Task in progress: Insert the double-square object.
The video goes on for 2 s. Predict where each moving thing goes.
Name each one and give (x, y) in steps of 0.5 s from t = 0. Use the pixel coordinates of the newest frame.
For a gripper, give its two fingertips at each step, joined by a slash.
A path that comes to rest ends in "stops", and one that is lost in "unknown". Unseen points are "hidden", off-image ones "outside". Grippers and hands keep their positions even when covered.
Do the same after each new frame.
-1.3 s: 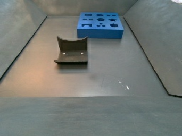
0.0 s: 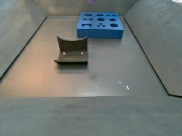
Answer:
purple double-square peg: (92, 1) (90, 4) (88, 7) (88, 8) (88, 9)
robot gripper: outside outside (88, 2)/(88, 0) (87, 4)/(88, 2) (88, 6)/(88, 4)

